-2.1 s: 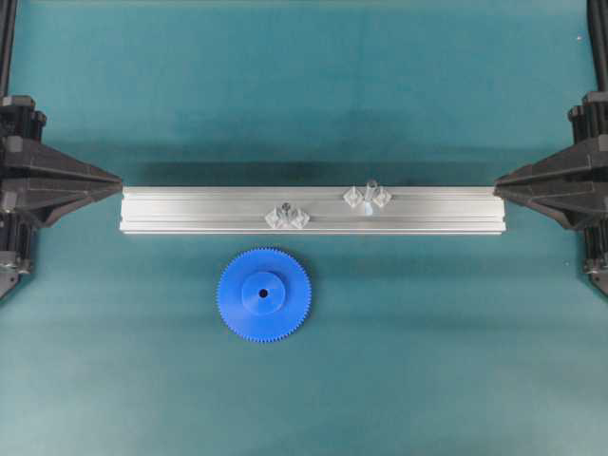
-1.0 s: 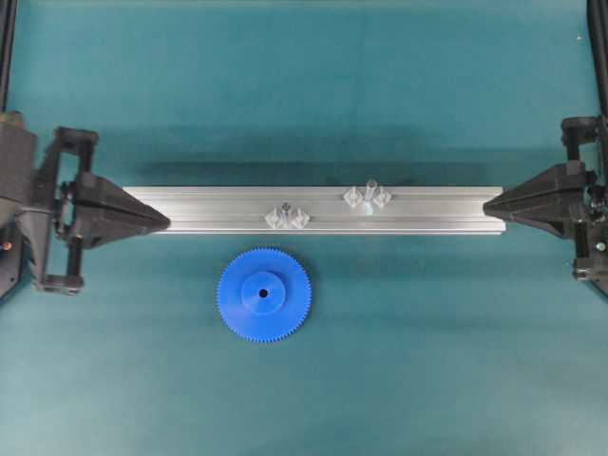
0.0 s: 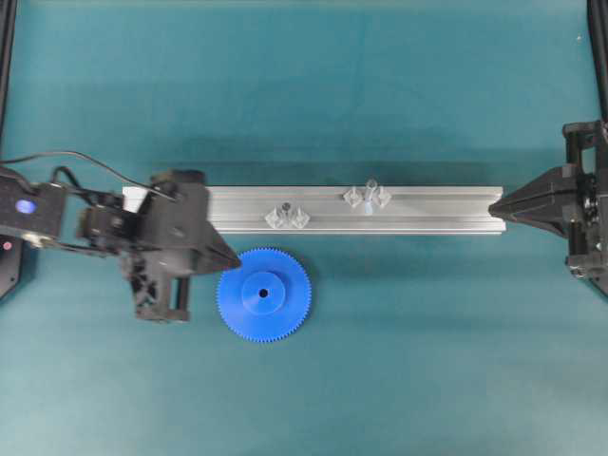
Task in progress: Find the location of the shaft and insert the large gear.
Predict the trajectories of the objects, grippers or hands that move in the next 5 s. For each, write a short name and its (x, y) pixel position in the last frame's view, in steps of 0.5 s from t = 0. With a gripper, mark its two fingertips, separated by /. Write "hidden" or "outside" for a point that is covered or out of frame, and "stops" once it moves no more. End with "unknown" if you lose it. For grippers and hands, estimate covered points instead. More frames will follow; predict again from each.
left gripper: (240, 260)/(239, 266) (260, 268)/(258, 285) (267, 266)/(260, 309) (267, 267)/(261, 312) (267, 267)/(261, 314) (267, 268)/(261, 315) (266, 270)/(262, 315) (266, 271)/(262, 315) stops

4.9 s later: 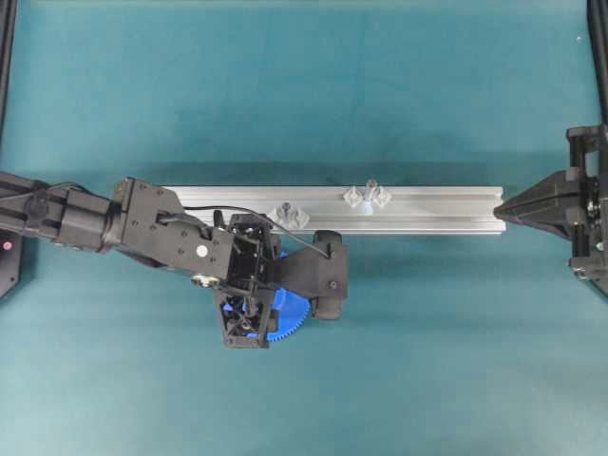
large blue gear: (264, 294) (264, 294) (284, 273) (310, 245) (336, 220) (363, 199) (382, 186) (384, 188) (377, 190) (373, 183) (371, 180)
left gripper: (266, 276)/(262, 313) (266, 276)/(262, 313) (286, 253)/(282, 291) (312, 224)/(307, 264) (338, 199)/(333, 239) (365, 178)/(360, 218) (384, 165)/(379, 205) (386, 167)/(382, 207) (379, 169)/(374, 209) (374, 163)/(370, 203) (371, 161)/(368, 200)
right gripper: (494, 208)/(494, 214) (494, 208)/(494, 214) (496, 206)/(496, 212) (498, 203)/(498, 209) (500, 200)/(500, 206) (502, 198)/(502, 204) (504, 196)/(504, 202) (508, 195)/(508, 201) stops

